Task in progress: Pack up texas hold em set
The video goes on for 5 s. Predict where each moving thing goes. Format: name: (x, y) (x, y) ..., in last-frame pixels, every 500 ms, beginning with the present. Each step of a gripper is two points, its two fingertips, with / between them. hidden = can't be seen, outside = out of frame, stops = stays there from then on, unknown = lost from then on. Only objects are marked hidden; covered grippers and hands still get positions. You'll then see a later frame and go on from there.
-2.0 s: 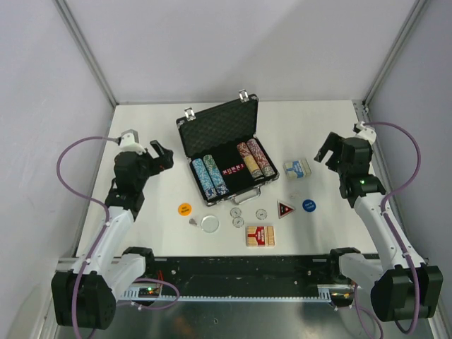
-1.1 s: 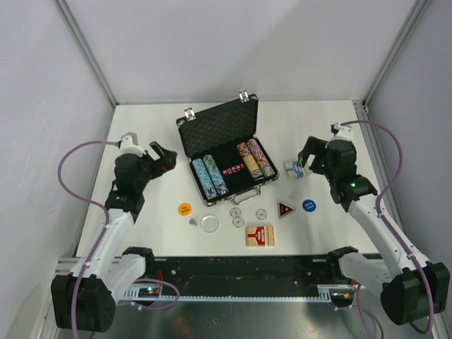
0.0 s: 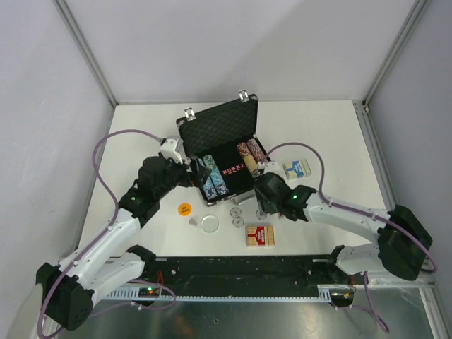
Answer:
robot's left gripper: (190, 165)/(210, 169) (180, 162)/(202, 164) (180, 163)/(202, 165) (178, 164)/(201, 165) (163, 161)/(186, 158) (159, 165)/(182, 161) (158, 166)/(181, 162) stops
robot's right gripper: (262, 205)/(275, 202) (256, 216)/(272, 210) (254, 215)/(263, 212) (252, 214)/(260, 210) (234, 207)/(242, 203) (232, 213)/(239, 208) (231, 214)/(240, 208) (230, 215)/(243, 206) (231, 216)/(242, 209) (233, 214)/(241, 209) (230, 213)/(238, 208)

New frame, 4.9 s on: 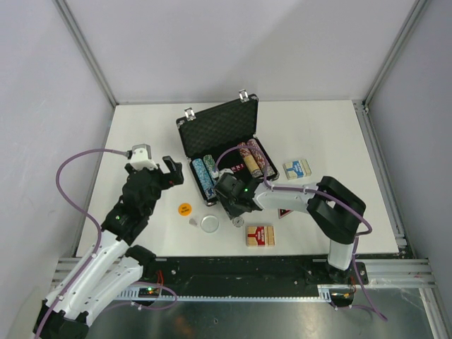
robot's left gripper: (155, 167)/(179, 163) (155, 168)/(179, 163) (156, 168)/(180, 163) (156, 168)/(180, 164) (156, 168)/(180, 164) (157, 168)/(181, 164) (157, 168)/(181, 164) (161, 169)/(184, 165) (172, 171)/(194, 170) (207, 185)/(216, 188) (219, 185)/(223, 186)
robot's right gripper: (231, 214)/(239, 208) (230, 218)/(238, 212) (233, 223)/(241, 217) (235, 224)/(244, 217) (231, 222)/(244, 214) (233, 224)/(245, 217) (235, 222)/(243, 217) (235, 222)/(243, 217) (233, 216)/(241, 211) (229, 204)/(238, 199) (226, 200)/(234, 194)

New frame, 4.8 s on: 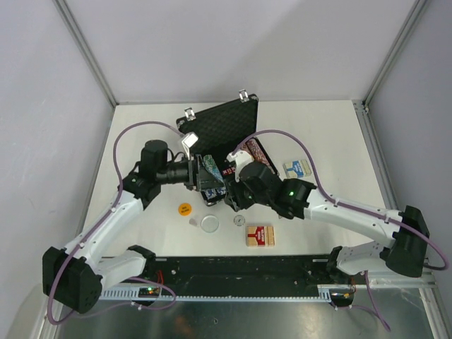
robot's left gripper: (217, 182)/(223, 184) (220, 189)/(226, 189) (222, 194)/(225, 194) (225, 198)/(228, 197) (225, 202)/(228, 202) (226, 203)/(227, 203) stops
robot's right gripper: (227, 200)/(235, 194) (225, 200)/(233, 194) (224, 201)/(233, 195) (221, 204)/(229, 197) (221, 207)/(229, 200) (221, 209)/(229, 202) stops

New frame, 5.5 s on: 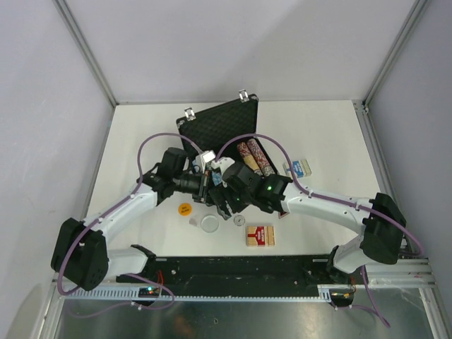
white poker chip: hidden hidden (220, 195) (219, 188) (239, 179) (254, 176) (257, 175) stops
white poker chip: hidden hidden (220, 195) (219, 188) (239, 180) (254, 176) (257, 176) stops
robot's left gripper: (226, 204)/(226, 204) (223, 199)/(223, 199) (218, 190)/(218, 190) (213, 183)/(213, 183) (243, 177)/(243, 177) (257, 172)/(257, 172) (260, 171)/(260, 171) (260, 171)/(260, 171) (260, 174)/(260, 174) stops
robot's right gripper: (219, 211)/(235, 199) (219, 202)/(239, 187) (244, 185)/(266, 178) (259, 178)/(281, 175) (286, 168)/(303, 171) (292, 170)/(308, 174) stops

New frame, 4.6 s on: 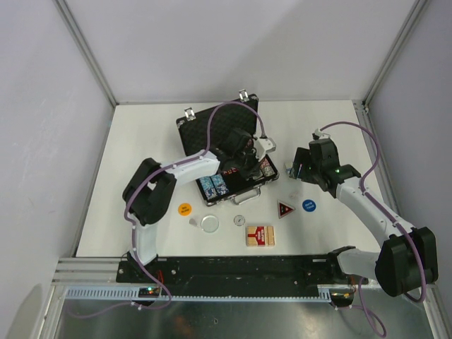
robot's left gripper: (260, 174)/(260, 174) (260, 172)/(262, 175) (261, 170)/(262, 172) (255, 161)/(258, 165) (224, 141)/(238, 150) (187, 136)/(213, 145) (188, 141)/(214, 150) (189, 142)/(215, 150) (186, 142)/(210, 148) (194, 156)/(213, 160) (216, 178)/(227, 181)
robot's right gripper: (292, 172)/(308, 176) (292, 174)/(309, 177) (293, 173)/(309, 177) (292, 176)/(310, 180) (265, 193)/(284, 191) (238, 222)/(257, 214) (234, 225)/(248, 217) (234, 223)/(245, 217) (235, 221)/(243, 217) (233, 212)/(242, 207) (235, 200)/(244, 196)

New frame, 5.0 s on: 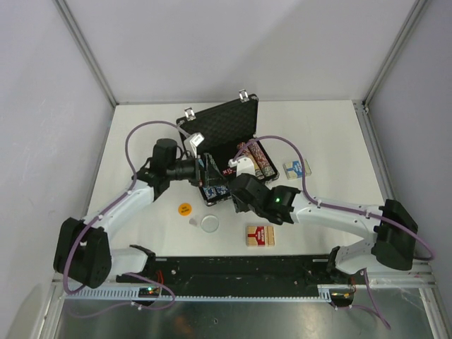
white poker chip: hidden hidden hidden hidden hidden hidden (237, 182) (253, 180) (266, 179) (263, 177) (262, 177)
robot's left gripper: (217, 179)/(227, 181) (225, 187)/(230, 187) (228, 190)/(232, 190) (230, 196)/(234, 196) (235, 200)/(235, 200) (236, 196)/(236, 196) (236, 182)/(236, 182) (260, 179)/(260, 179) (270, 177)/(270, 177) (268, 175)/(268, 175) (267, 174)/(267, 174)
robot's right gripper: (235, 199)/(244, 195) (233, 200)/(242, 195) (231, 201)/(240, 196) (229, 203)/(238, 197) (229, 204)/(238, 199) (228, 205)/(242, 197) (249, 186)/(267, 182) (292, 172)/(303, 175) (301, 169)/(311, 172) (299, 170)/(310, 173) (297, 170)/(307, 174)

